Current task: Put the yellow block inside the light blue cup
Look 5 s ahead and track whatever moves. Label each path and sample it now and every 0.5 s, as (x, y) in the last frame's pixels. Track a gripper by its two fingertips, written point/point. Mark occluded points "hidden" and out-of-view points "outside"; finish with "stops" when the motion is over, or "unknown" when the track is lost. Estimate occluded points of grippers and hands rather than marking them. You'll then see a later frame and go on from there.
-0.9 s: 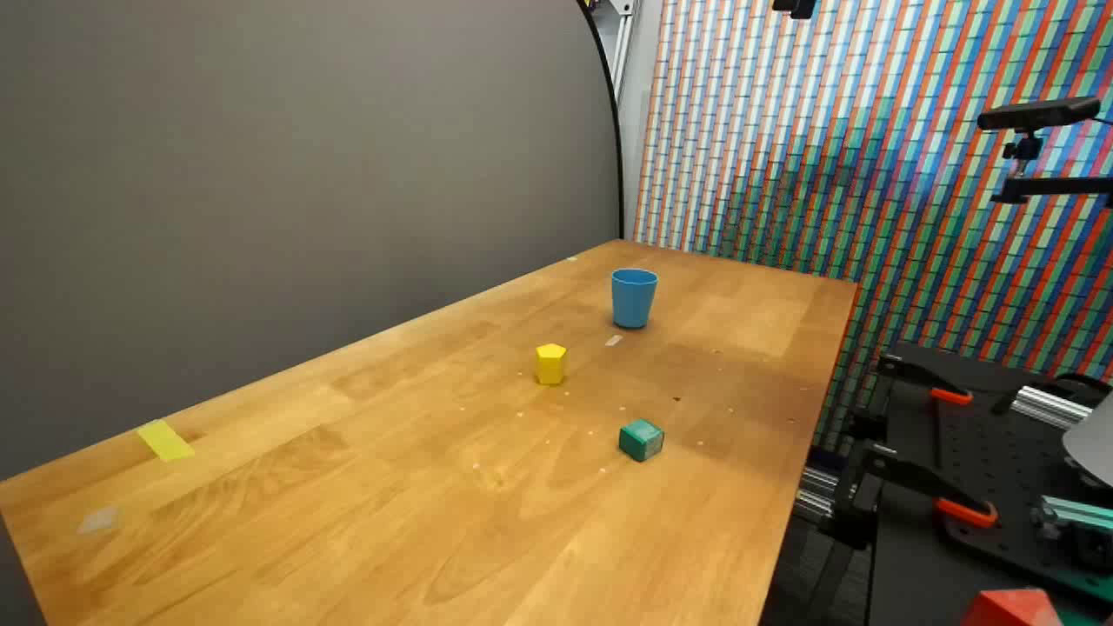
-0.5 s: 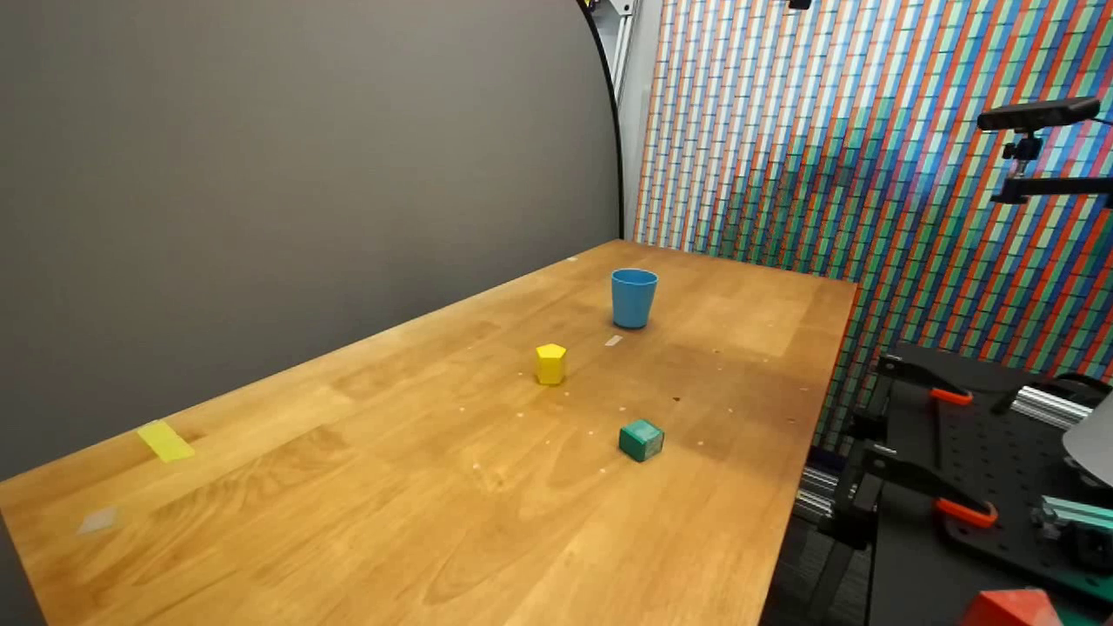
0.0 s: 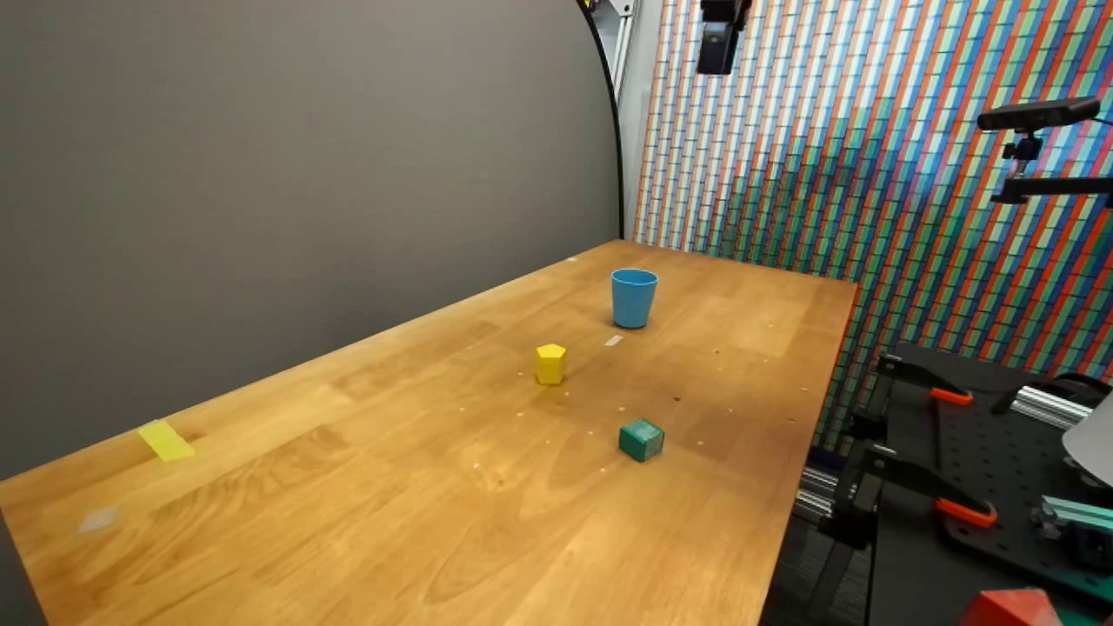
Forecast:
yellow block: (551, 363) (551, 363) (551, 363) (551, 363) (551, 363) (551, 351) (568, 304) (598, 235) hidden hidden hidden
robot gripper: (713, 73)/(718, 70) (609, 228)/(629, 210) (573, 290)/(598, 265) (543, 346)/(572, 315) (541, 365)/(563, 343) (543, 360)/(559, 340) (560, 314)/(575, 294) (588, 245)/(606, 226) (606, 223)/(627, 204) (613, 242)/(640, 222) (620, 262)/(652, 239)

